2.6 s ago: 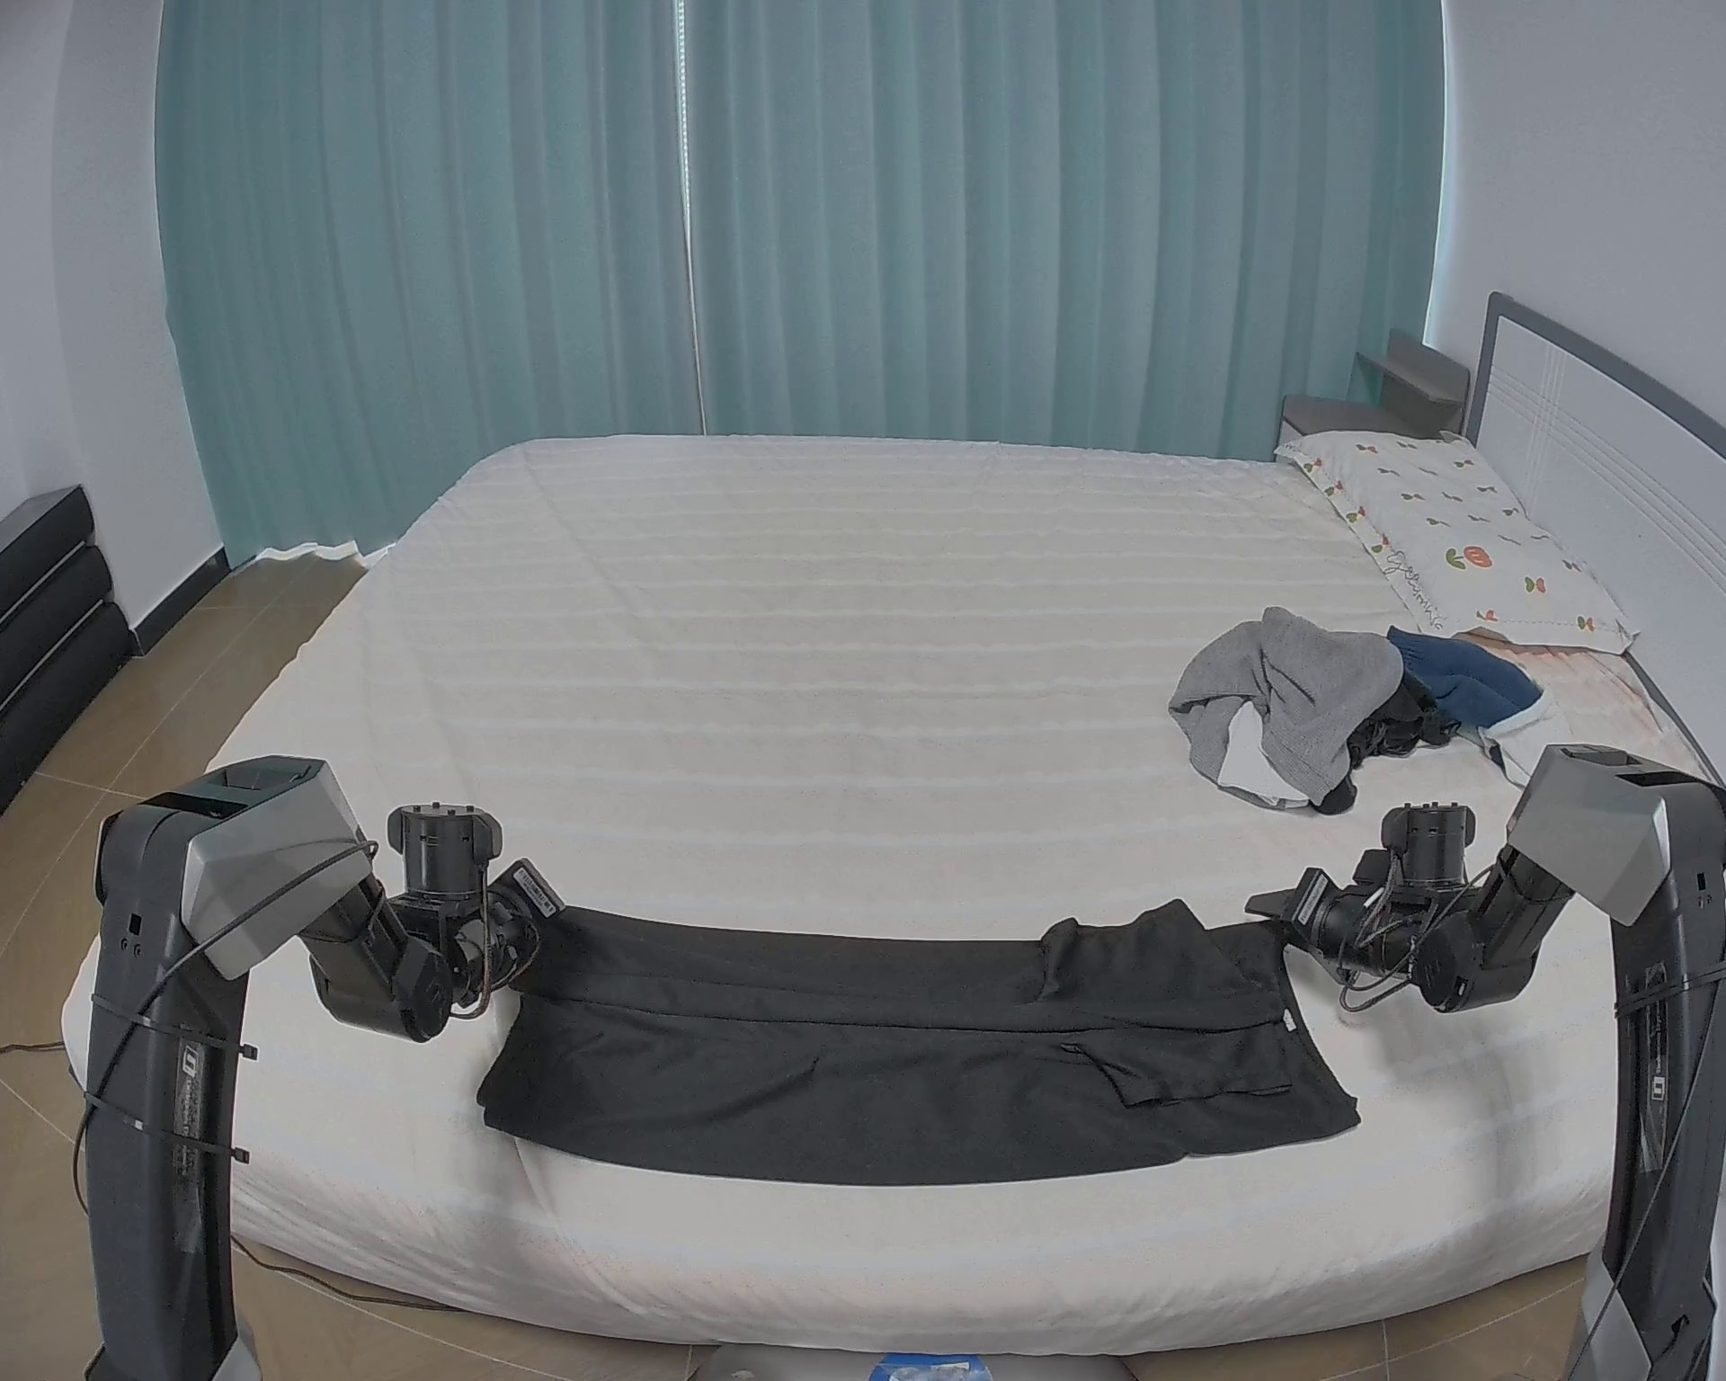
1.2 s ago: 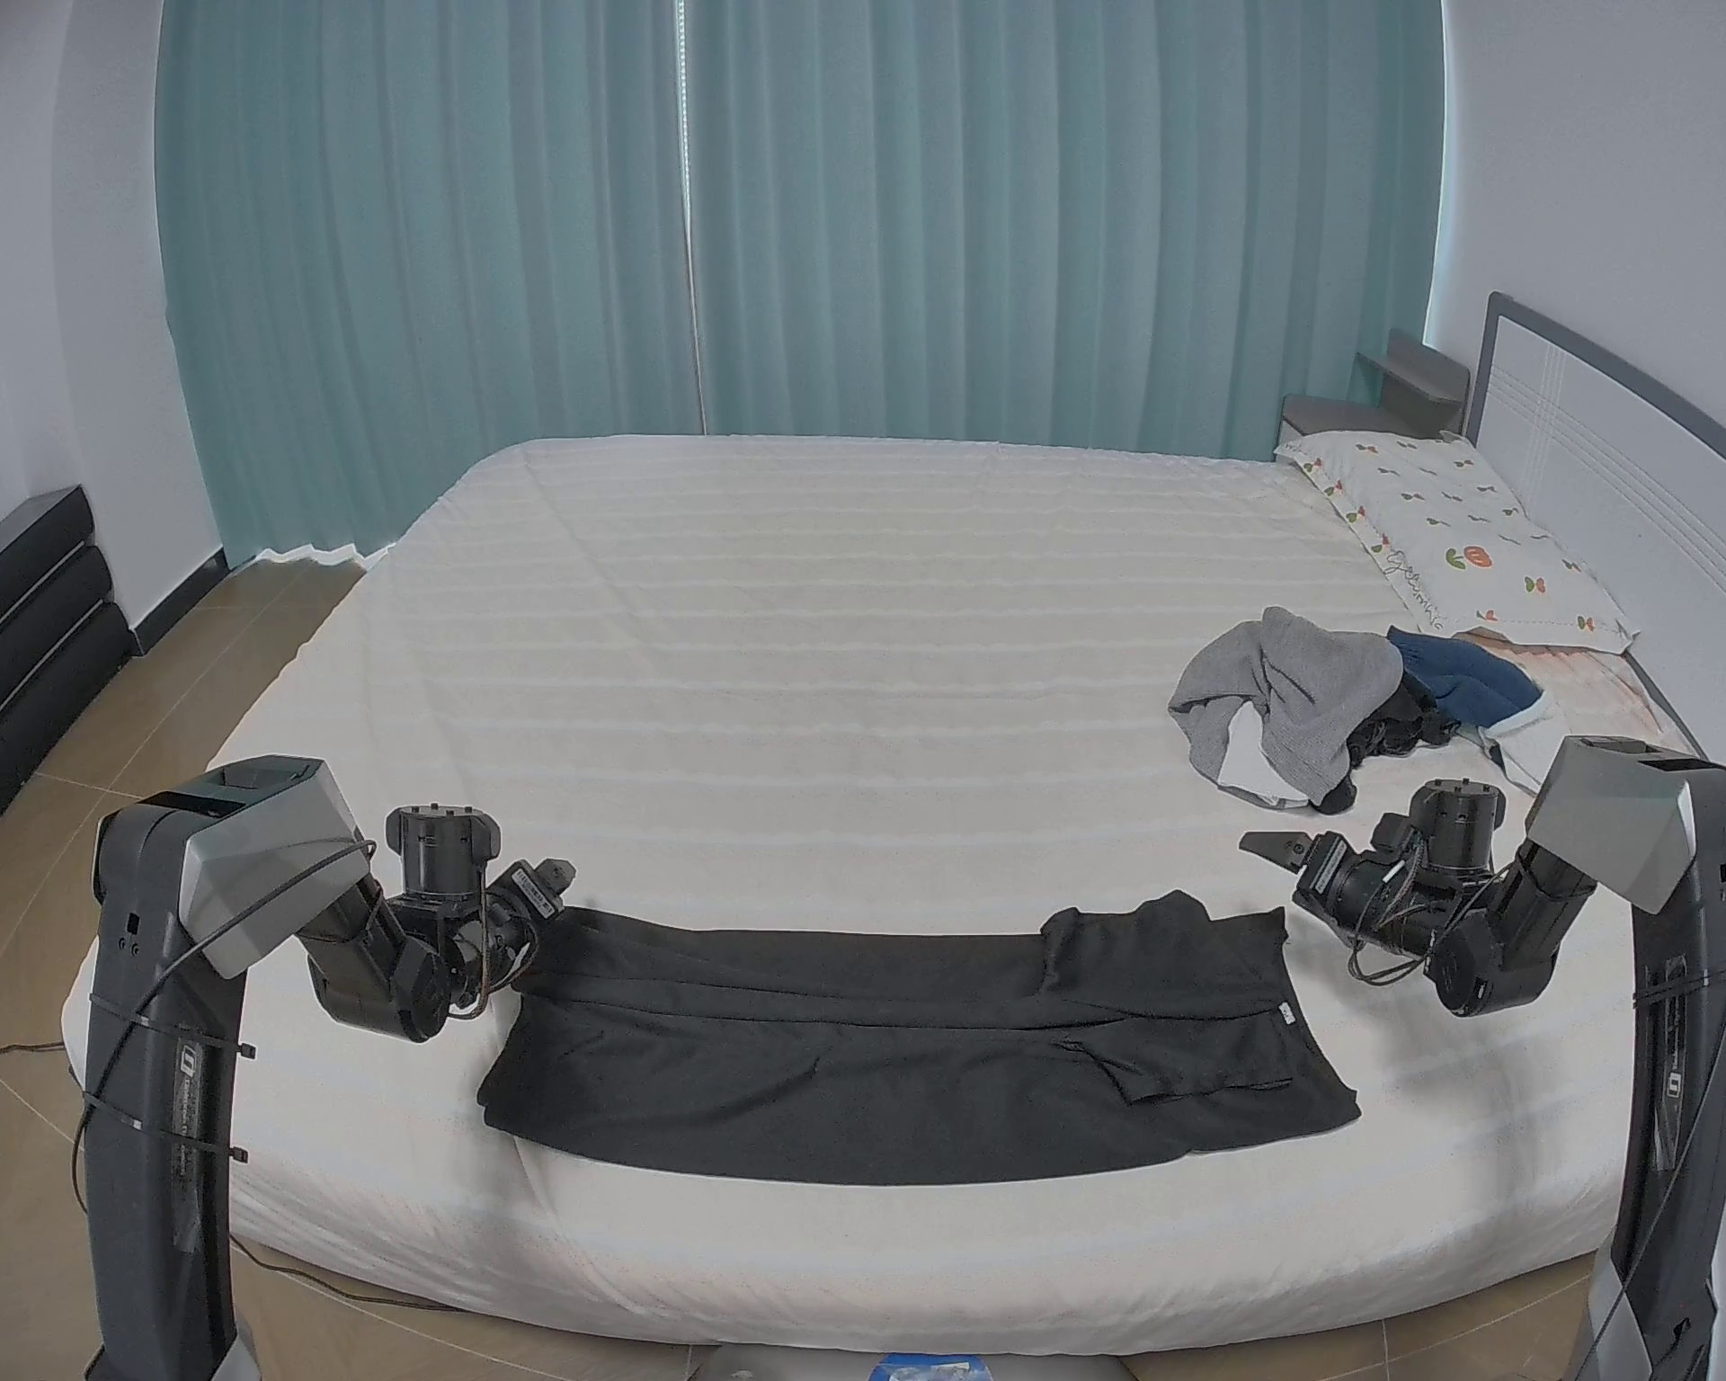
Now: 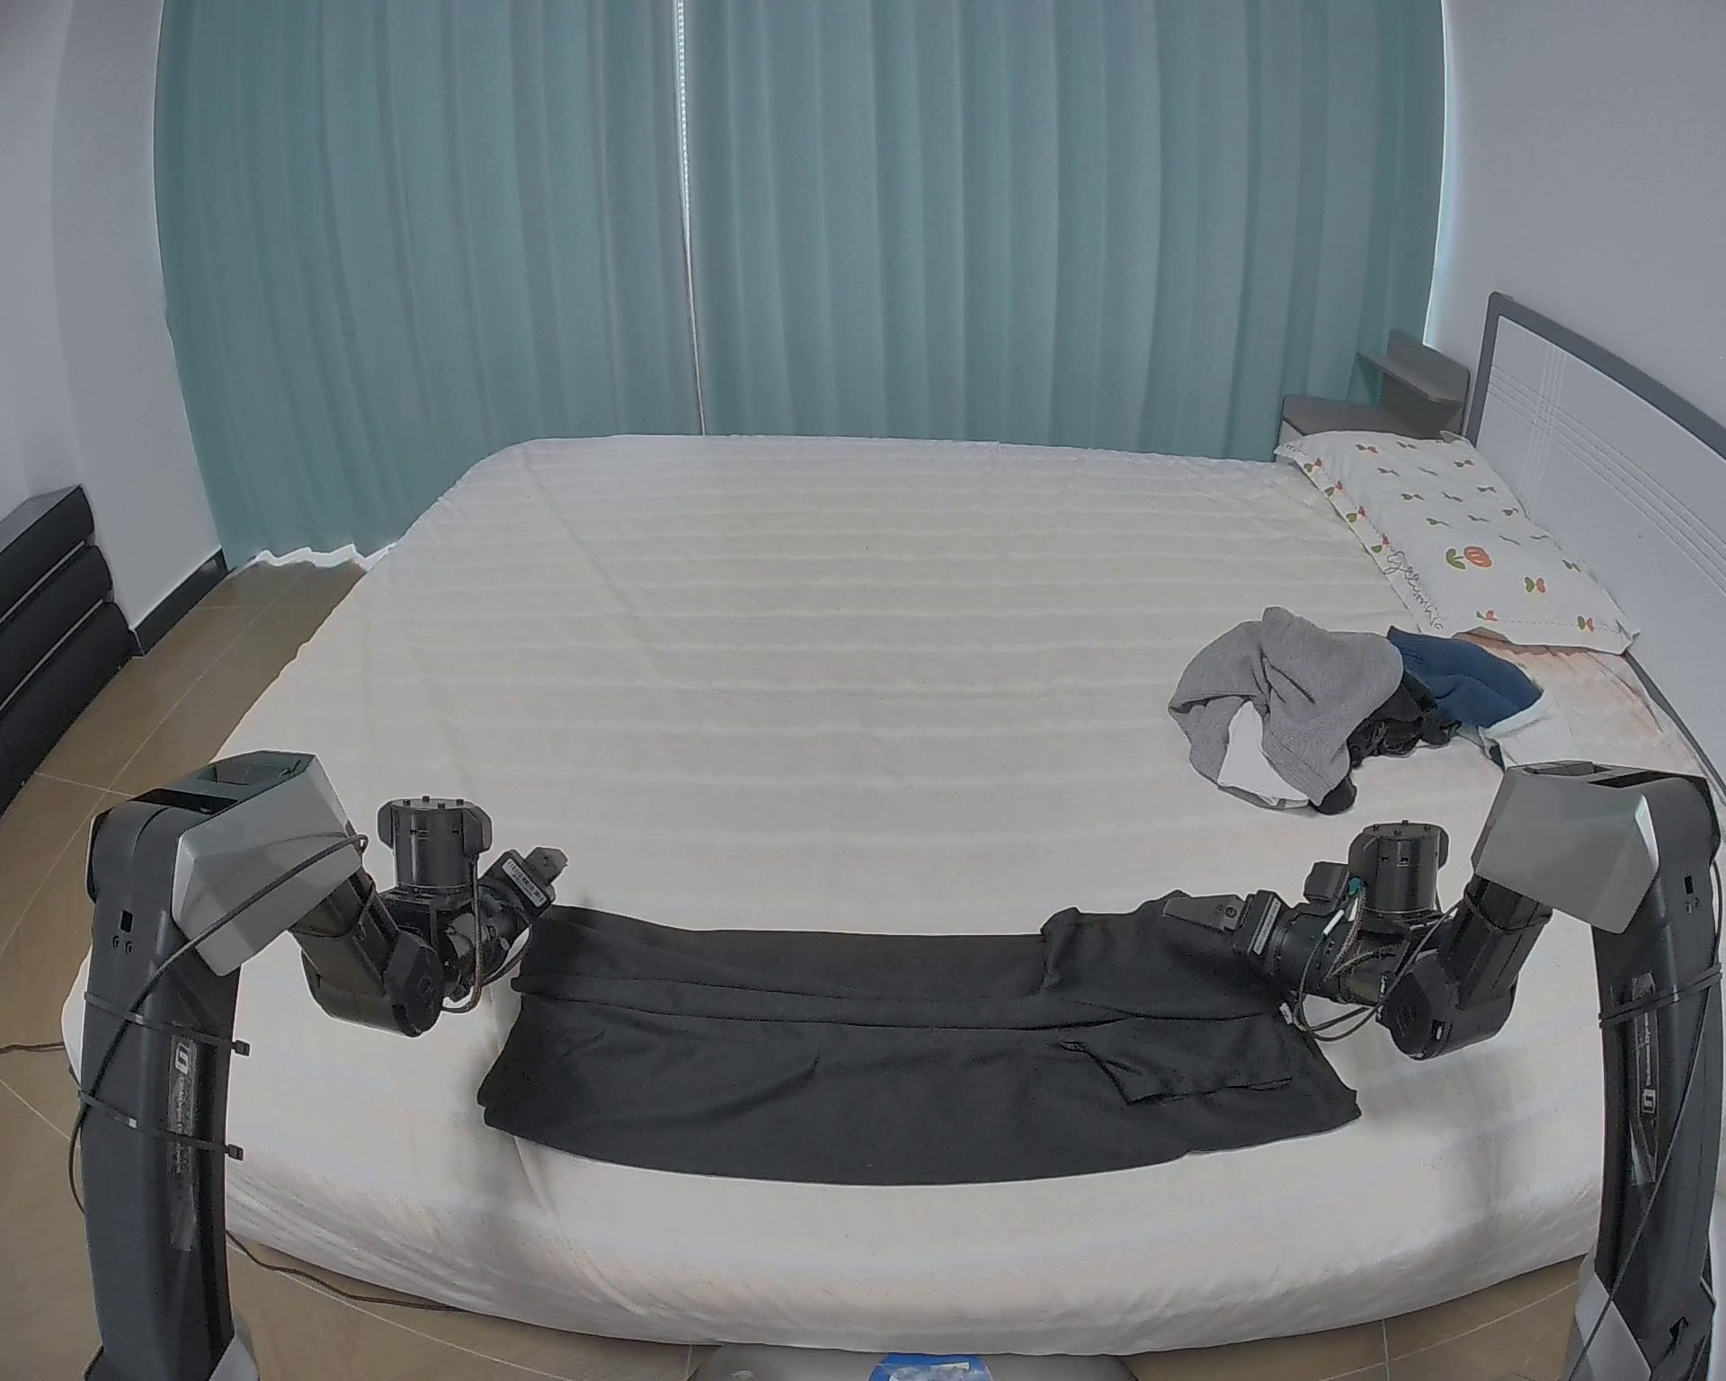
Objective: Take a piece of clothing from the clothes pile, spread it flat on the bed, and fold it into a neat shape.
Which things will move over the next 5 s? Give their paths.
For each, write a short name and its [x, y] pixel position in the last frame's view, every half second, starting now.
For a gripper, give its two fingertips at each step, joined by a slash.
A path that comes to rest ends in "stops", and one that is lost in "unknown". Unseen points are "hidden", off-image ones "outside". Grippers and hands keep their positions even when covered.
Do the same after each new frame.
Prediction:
black garment: [922, 1047] [922, 1047] [922, 1047] [922, 1047] [915, 1035] [908, 1023] stops
robot's left gripper: [491, 931]/[558, 862] [491, 929]/[558, 860] [491, 930]/[558, 861] [490, 931]/[557, 862] [486, 906]/[555, 834] [492, 942]/[560, 864] [511, 981]/[568, 892] [514, 994]/[572, 906] stops
robot's right gripper: [1174, 896]/[1229, 941] [1207, 935]/[1210, 937] [1233, 933]/[1236, 935] [1238, 956]/[1241, 958] [1220, 884]/[1285, 917] [1213, 891]/[1273, 956] [1161, 971]/[1229, 1037] [1142, 1001]/[1215, 1059] [1133, 982]/[1205, 1041] [1176, 1016]/[1180, 1019] [1190, 1023]/[1193, 1026]

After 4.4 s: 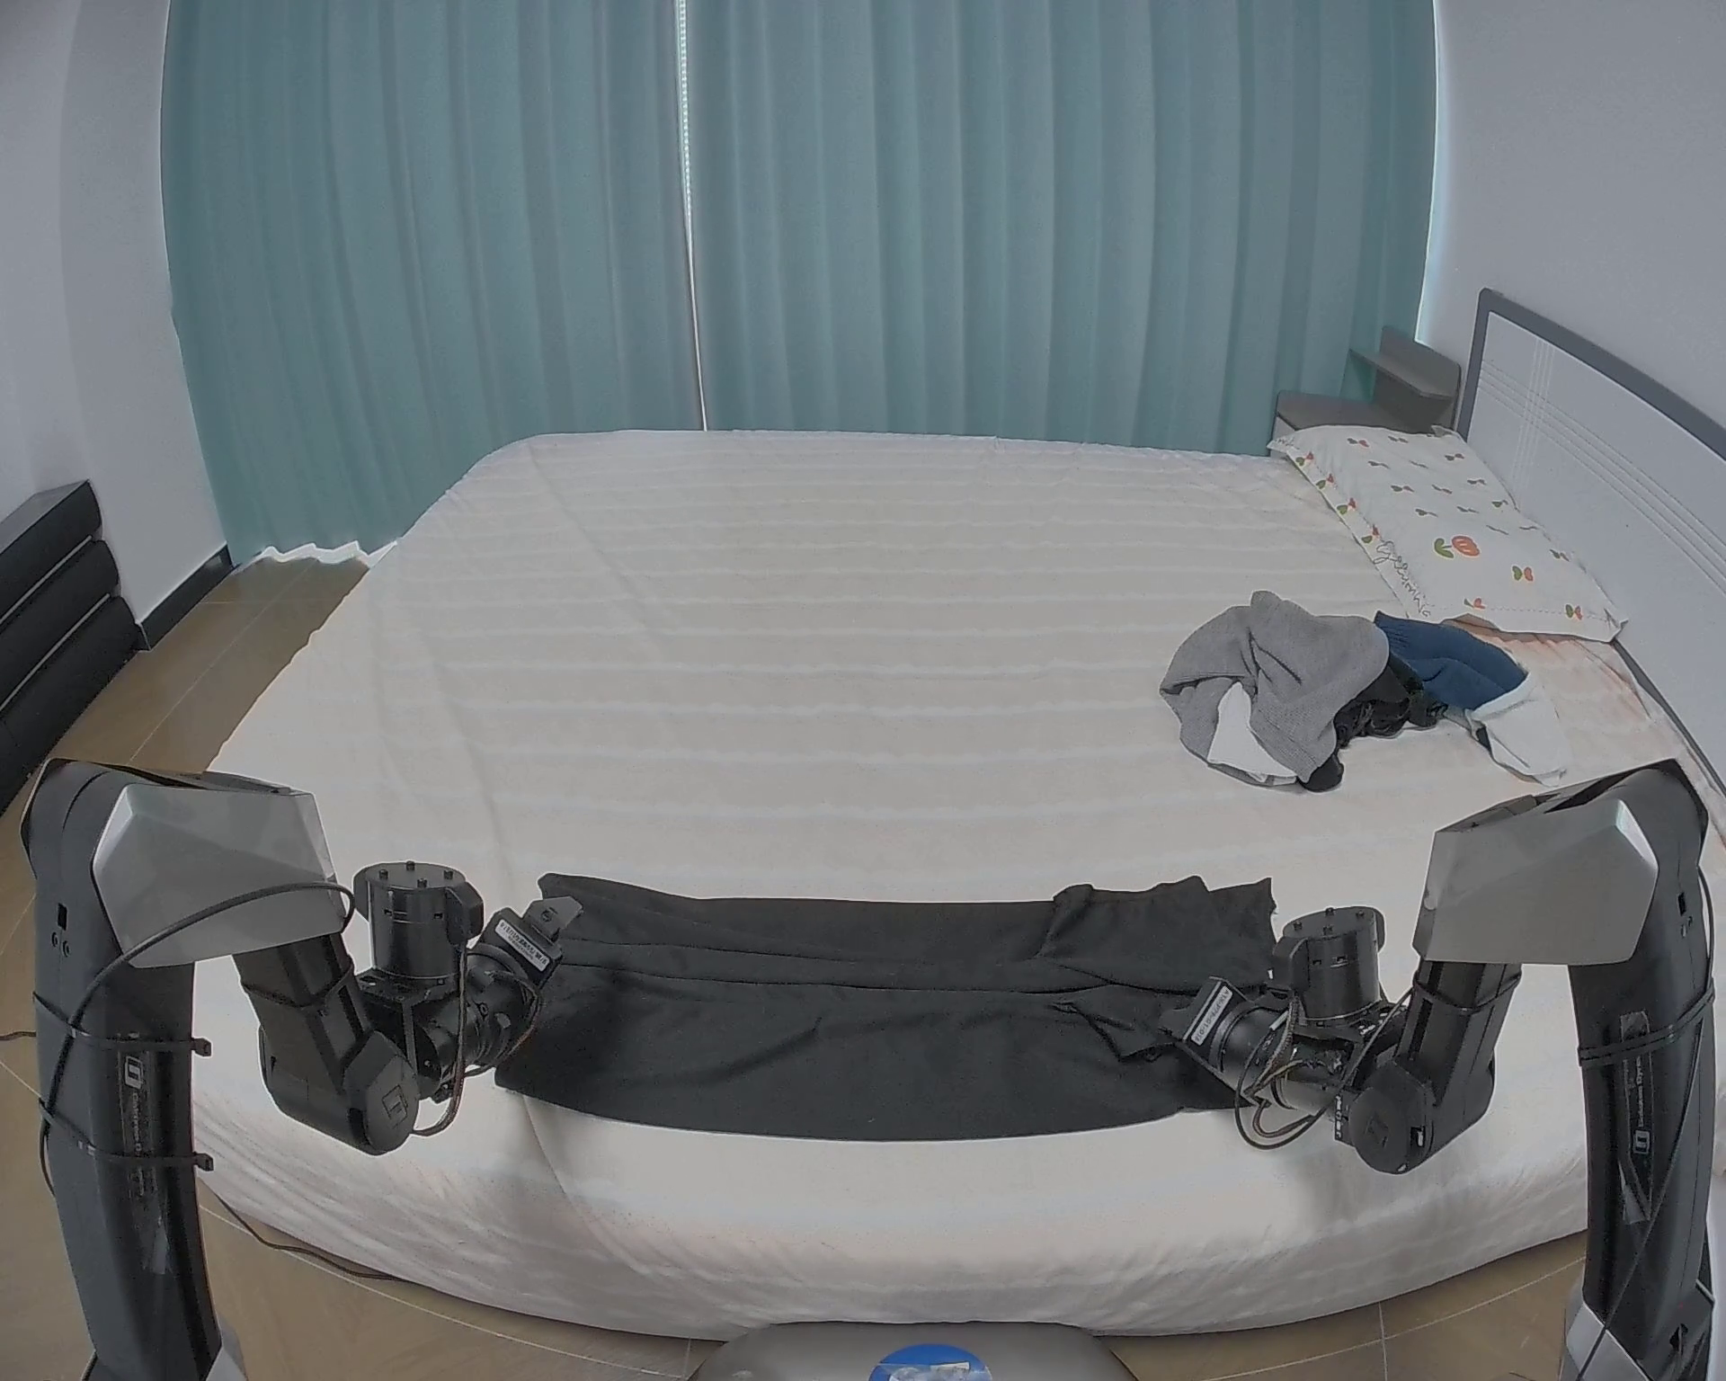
robot's left gripper: [515, 997]/[573, 910] [514, 1000]/[574, 915] [514, 1002]/[575, 917] [515, 998]/[575, 914] [515, 997]/[576, 912] [511, 971]/[571, 886] [509, 921]/[586, 853] [526, 958]/[611, 906] [521, 977]/[610, 931] [562, 957]/[577, 949] [558, 953]/[565, 950]
robot's right gripper: [1168, 1005]/[1181, 1016] [1187, 1023]/[1190, 1026] [1177, 1030]/[1212, 1060] [1179, 936]/[1240, 1006] [1134, 969]/[1203, 1025] [1183, 926]/[1231, 996] [1204, 921]/[1245, 997] [1201, 928]/[1243, 1003] stops

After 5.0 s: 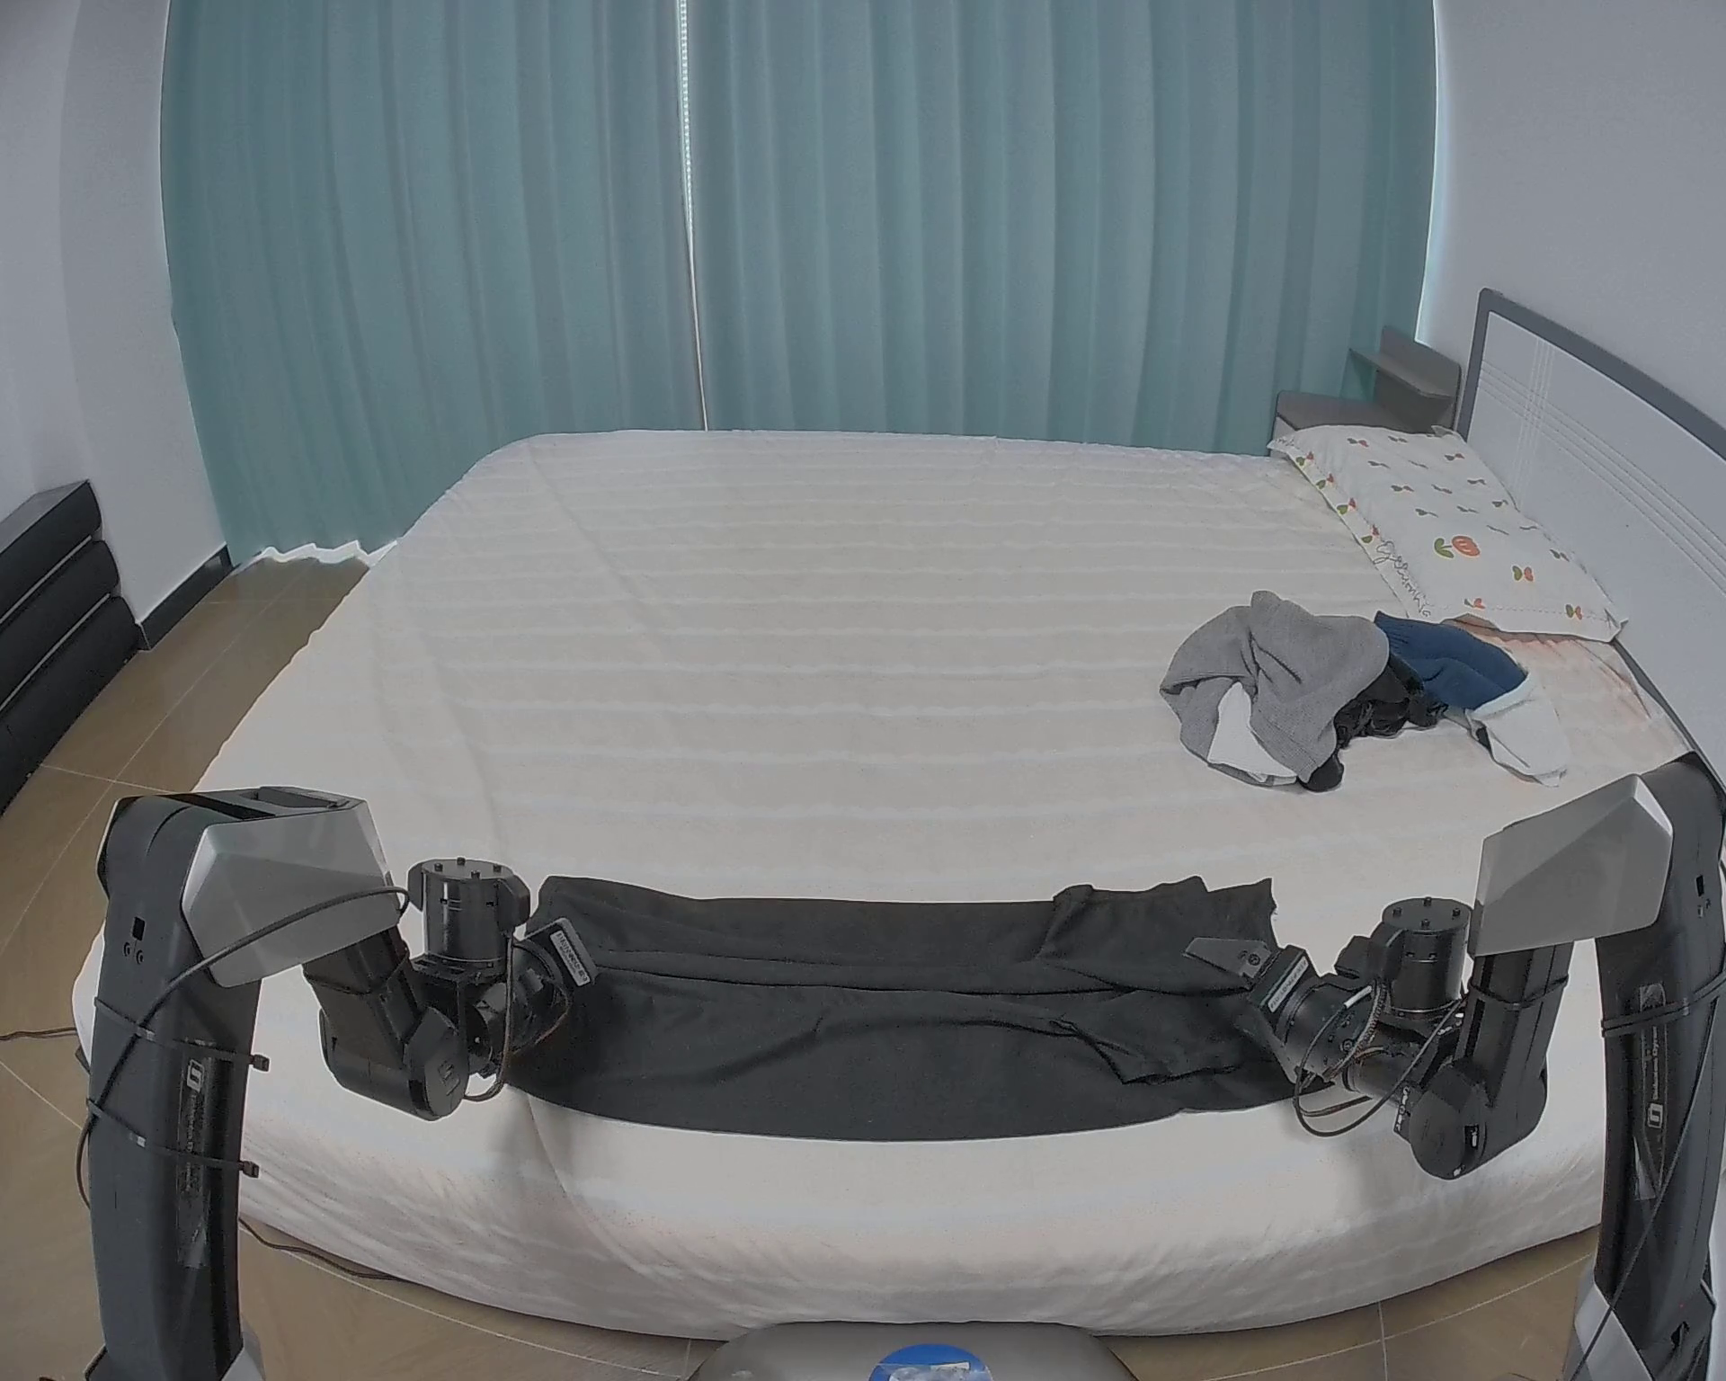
black garment: [901, 1011] [901, 990] [906, 966] [920, 966] [897, 970] [836, 971] [758, 975] [681, 979] [662, 985] stops
robot's left gripper: [558, 953]/[565, 950] [559, 944]/[565, 941] [566, 916]/[572, 913] [594, 883]/[600, 878] [617, 878]/[623, 874] [635, 872]/[641, 867] [657, 877]/[664, 873] [747, 859]/[754, 855] [749, 894]/[799, 868] [687, 905]/[786, 837] [606, 946]/[682, 856]
robot's right gripper: [1197, 936]/[1242, 1009] [1213, 914]/[1254, 990] [1253, 872]/[1288, 953] [1323, 825]/[1345, 906] [1330, 853]/[1348, 933] [1326, 862]/[1345, 941] stops

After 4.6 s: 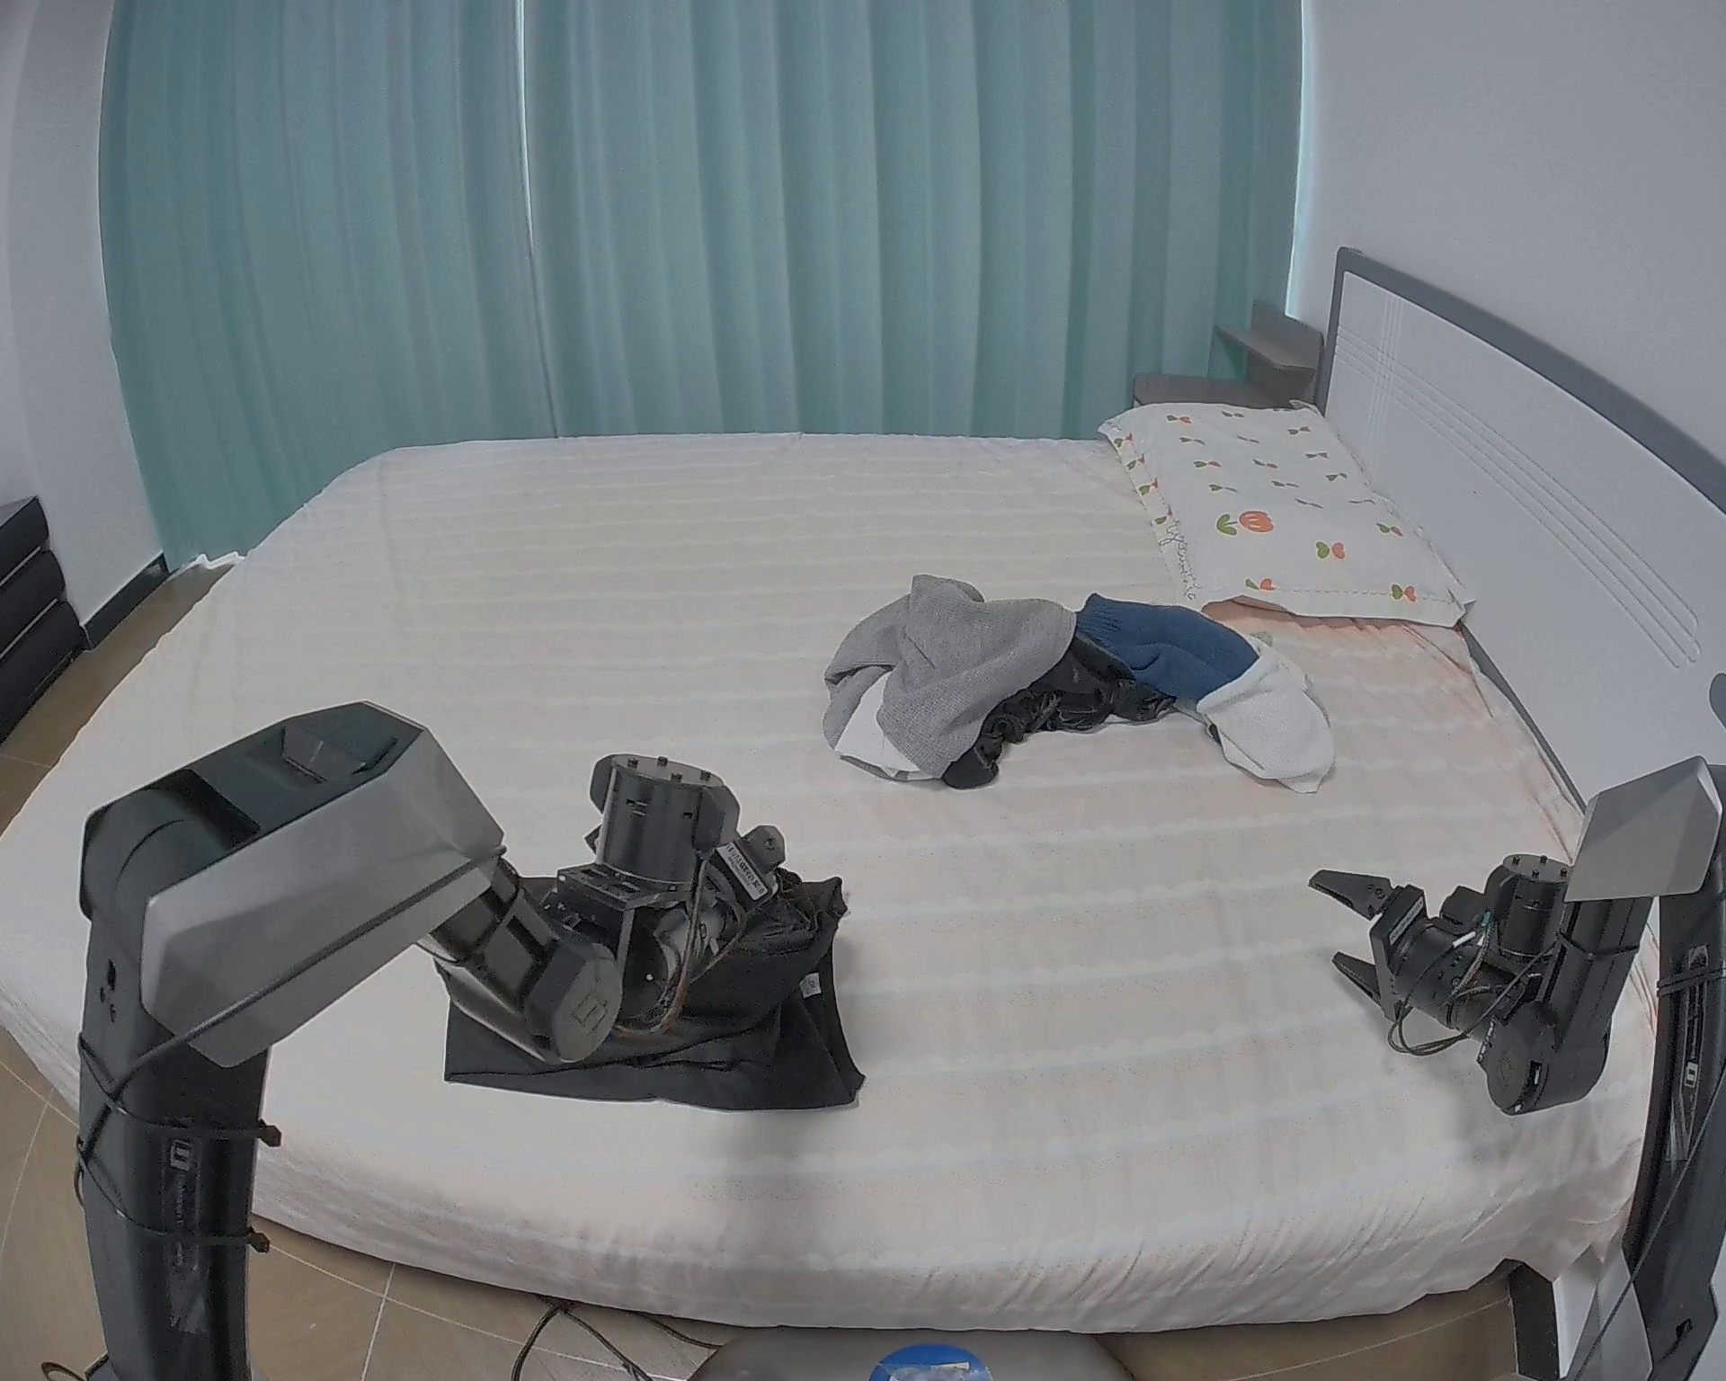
black garment: [655, 993] [662, 979] [669, 966] [690, 952] [800, 954] [912, 955] [986, 949] [1003, 938] stops
robot's left gripper: [669, 912]/[768, 841] [594, 951]/[664, 857] [537, 940]/[591, 842] [500, 932]/[541, 831] [504, 939]/[547, 839] [504, 937]/[552, 843] [502, 958]/[557, 870] stops
robot's right gripper: [1323, 869]/[1343, 946] [1320, 870]/[1341, 947] [1313, 879]/[1337, 953] [1278, 885]/[1307, 957] [1179, 872]/[1221, 935] [981, 848]/[1045, 904] [957, 885]/[1032, 919] [929, 898]/[1012, 917] [966, 906]/[983, 910] [1052, 873]/[1056, 875] [987, 871]/[1065, 903]

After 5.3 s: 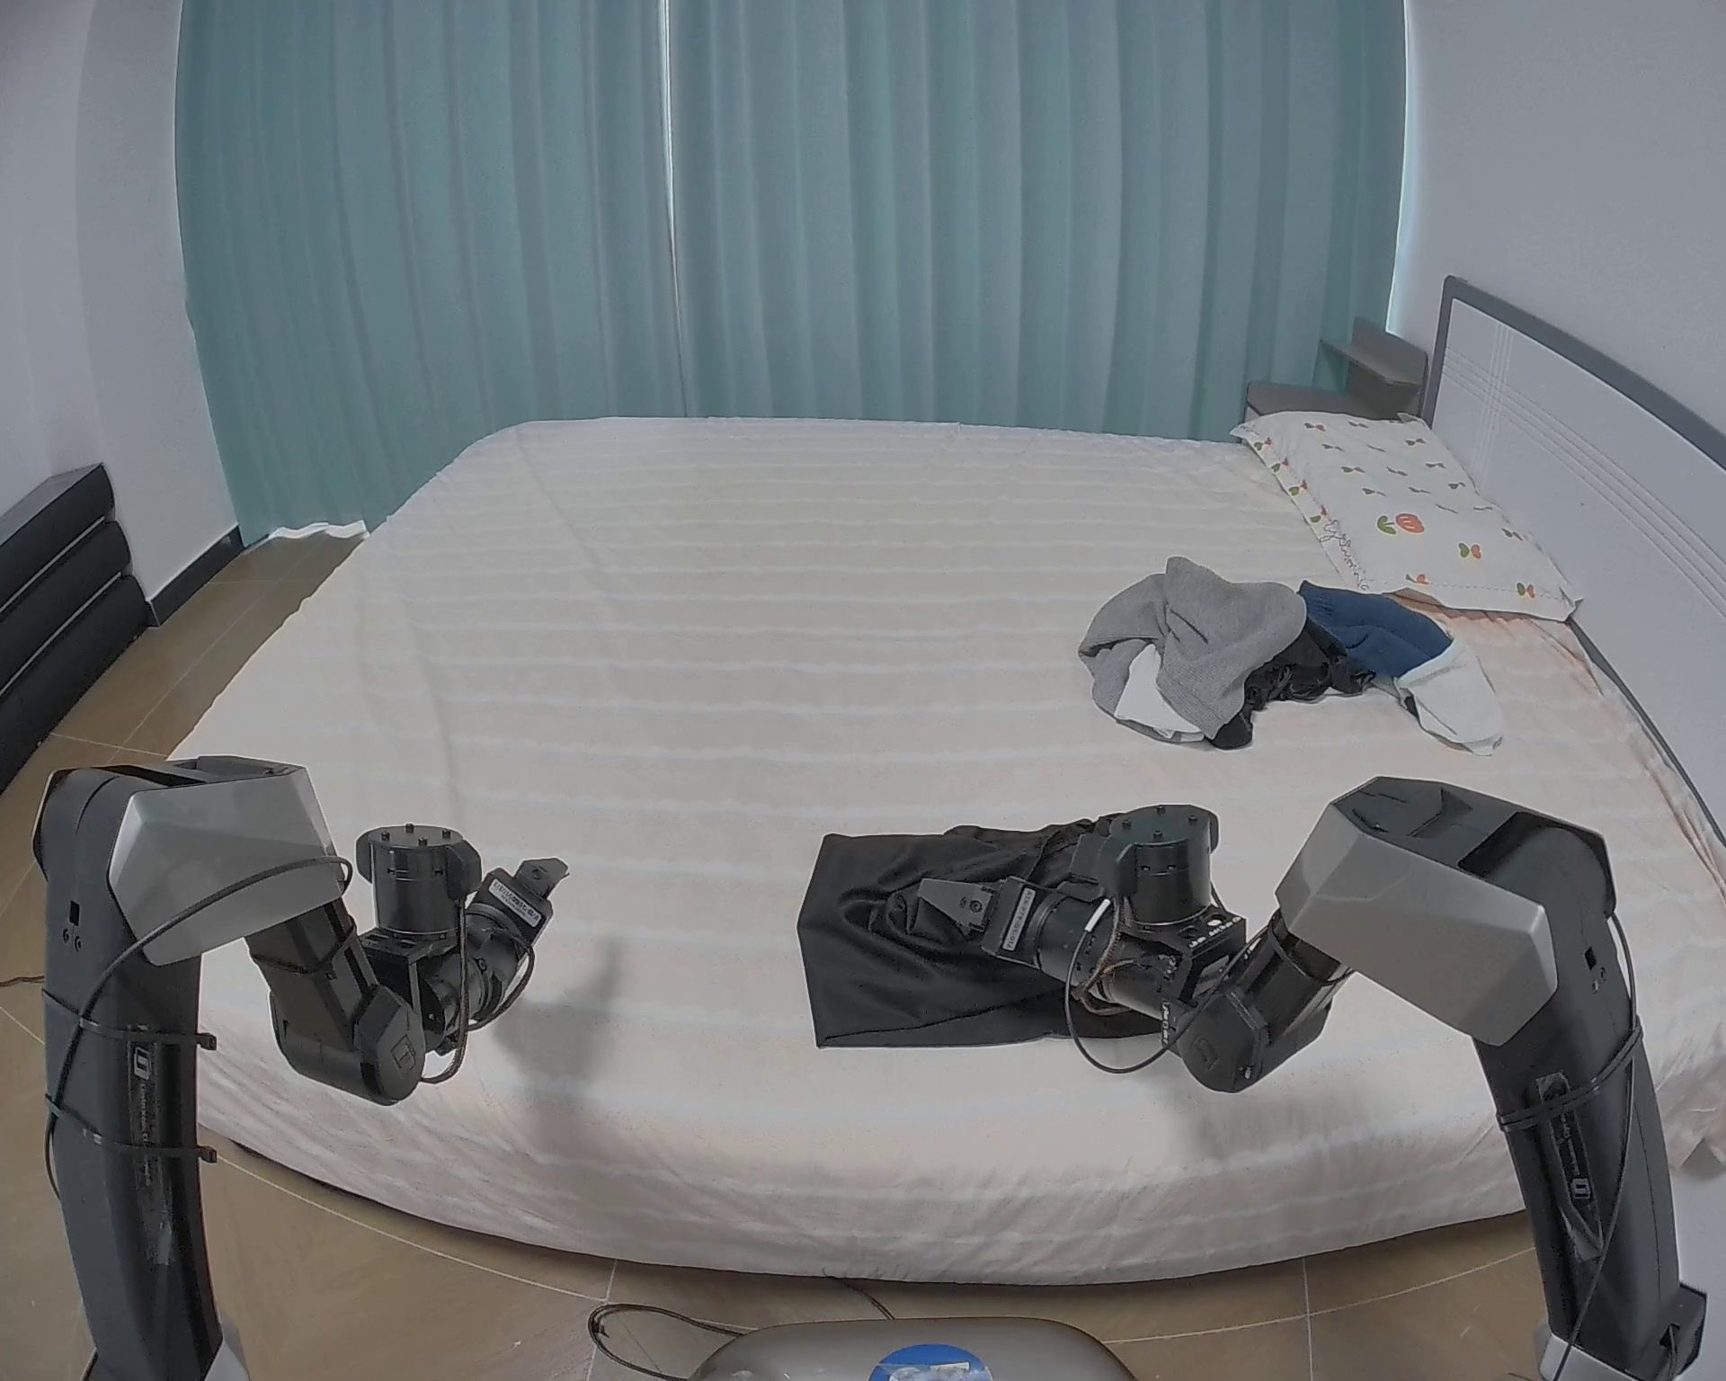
robot's right gripper: [934, 870]/[1019, 899] [923, 882]/[992, 901] [1006, 883]/[1010, 884] [1109, 842]/[1113, 844] [1206, 817]/[1208, 820] [1211, 862]/[1222, 871] [1186, 846]/[1242, 888] [1152, 801]/[1209, 847] [1128, 804]/[1186, 847] [1166, 833]/[1173, 839] [1194, 819]/[1196, 822]

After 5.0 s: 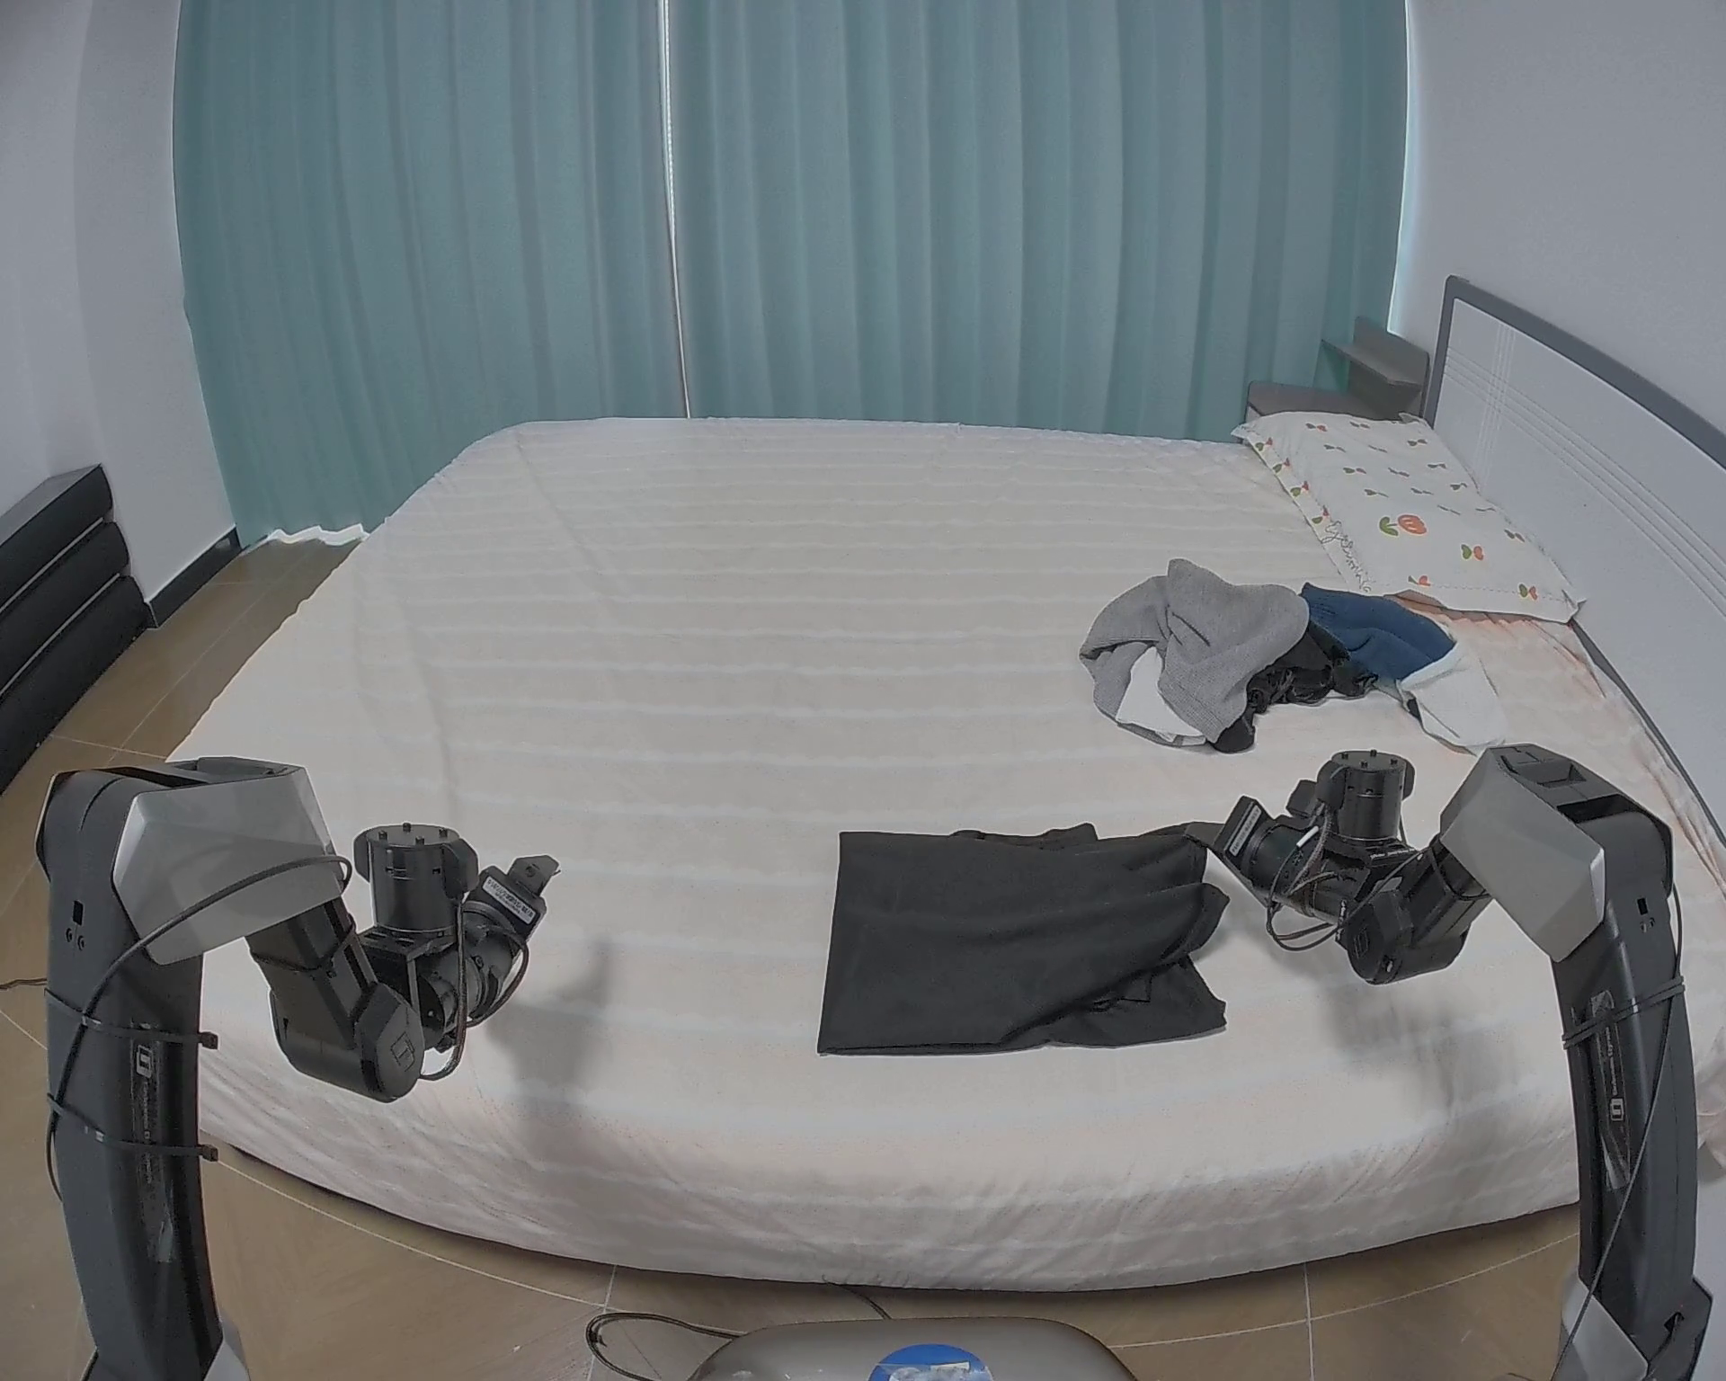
robot's right gripper: [1194, 819]/[1196, 822] [1209, 815]/[1212, 817] [1188, 784]/[1234, 846] [1182, 830]/[1235, 893] [1172, 905]/[1237, 937] [1186, 910]/[1213, 921] [1215, 910]/[1218, 912] [1240, 840]/[1242, 844] [1264, 837]/[1266, 841] [1236, 837]/[1284, 888] [1194, 904]/[1254, 941]

